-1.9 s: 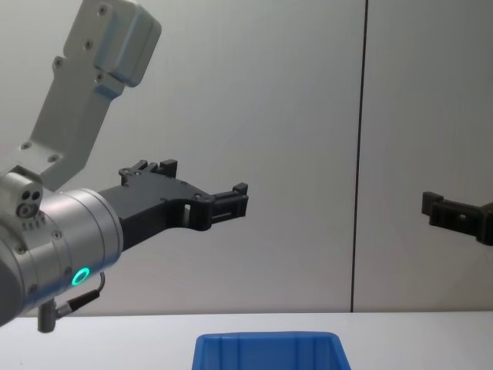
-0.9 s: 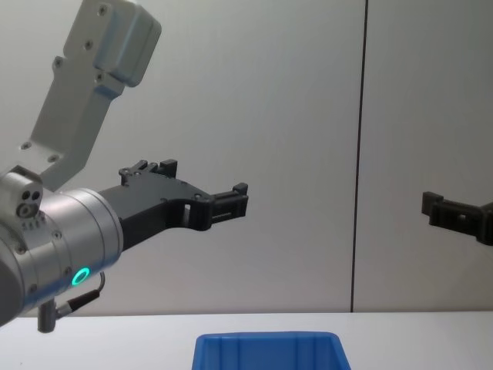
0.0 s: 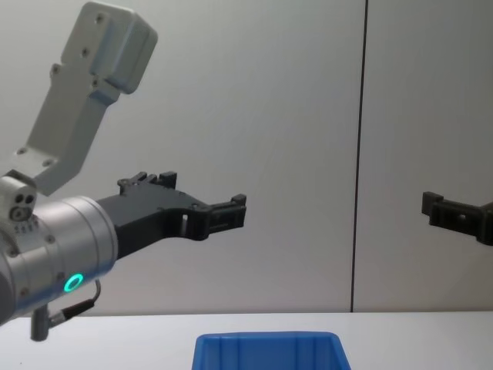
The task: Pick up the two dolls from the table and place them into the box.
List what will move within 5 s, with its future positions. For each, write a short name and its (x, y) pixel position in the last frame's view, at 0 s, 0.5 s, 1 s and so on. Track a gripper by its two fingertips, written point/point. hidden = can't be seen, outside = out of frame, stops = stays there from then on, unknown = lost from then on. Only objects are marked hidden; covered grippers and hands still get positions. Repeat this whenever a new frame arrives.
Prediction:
pink toy pig: hidden hidden hidden hidden hidden hidden hidden hidden hidden (23, 368) (20, 349)
robot's left gripper: (171, 181)/(236, 204) (119, 198)/(185, 218) (34, 247)/(104, 263) (5, 311)/(71, 329) (1, 363)/outside outside outside outside outside outside (24, 368)/outside

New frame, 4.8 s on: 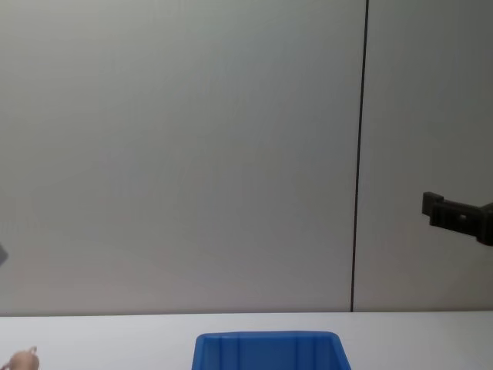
pink toy pig: (21, 368) (19, 318) (84, 320) (149, 323) (220, 321) (276, 316) (306, 368) hidden hidden hidden hidden
robot's left gripper: outside (29, 325)/(50, 329) (67, 310)/(85, 313) (138, 327)/(153, 330) (243, 332)/(258, 337) (294, 331)/(310, 335) (303, 334)/(335, 341) (300, 330)/(339, 339) (267, 303)/(308, 311) (195, 295)/(241, 302) (125, 329)/(176, 338)

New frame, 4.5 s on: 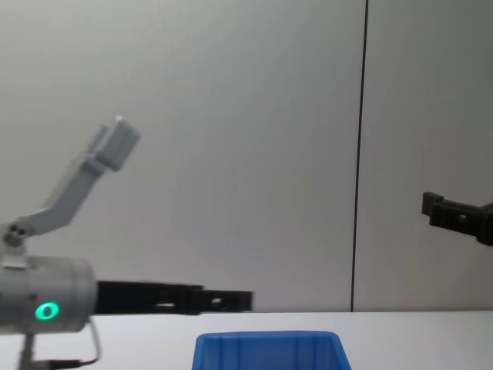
robot's left gripper: (195, 295)/(241, 302) (125, 329)/(176, 338) (115, 339)/(166, 349) (113, 355)/(163, 366) (92, 366)/outside outside outside outside outside outside outside

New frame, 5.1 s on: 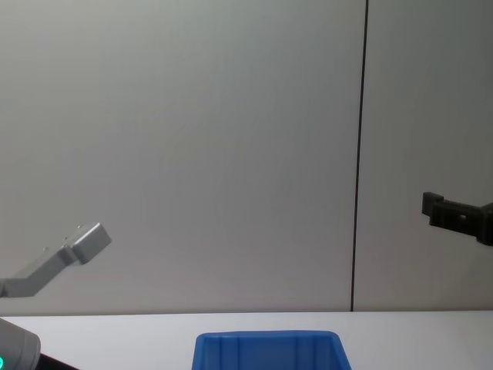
brown toy lion: hidden hidden hidden hidden (105, 323) (138, 269) (197, 259) (235, 272) hidden hidden hidden
robot's left gripper: outside outside outside outside (90, 311)/(118, 312) (133, 256)/(158, 252) (198, 248)/(220, 242) (251, 288)/(272, 282) (263, 312)/(293, 305) (262, 317)/(300, 309) (237, 283)/(277, 276)

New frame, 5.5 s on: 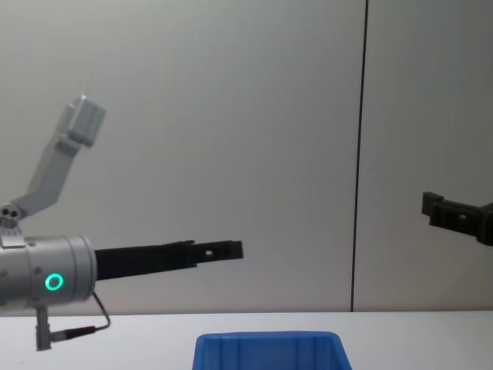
robot's left gripper: (191, 257)/(235, 250) (136, 243)/(187, 236) (84, 234)/(140, 227) (63, 230)/(121, 223) (57, 229)/(116, 222) stops
robot's right gripper: (433, 206)/outside (438, 207)/outside outside outside outside outside outside outside outside outside outside

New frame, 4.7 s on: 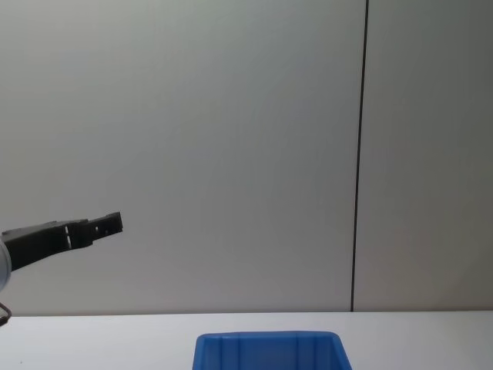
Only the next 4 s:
blue rounded toy: hidden hidden hidden hidden (393, 271) (330, 277) (298, 322) hidden hidden
robot's right gripper: outside outside outside (455, 320)/(462, 318) (398, 260)/(403, 258) (332, 277)/(337, 276) (299, 322)/(309, 318) (277, 341)/(310, 328) (271, 327)/(321, 310)

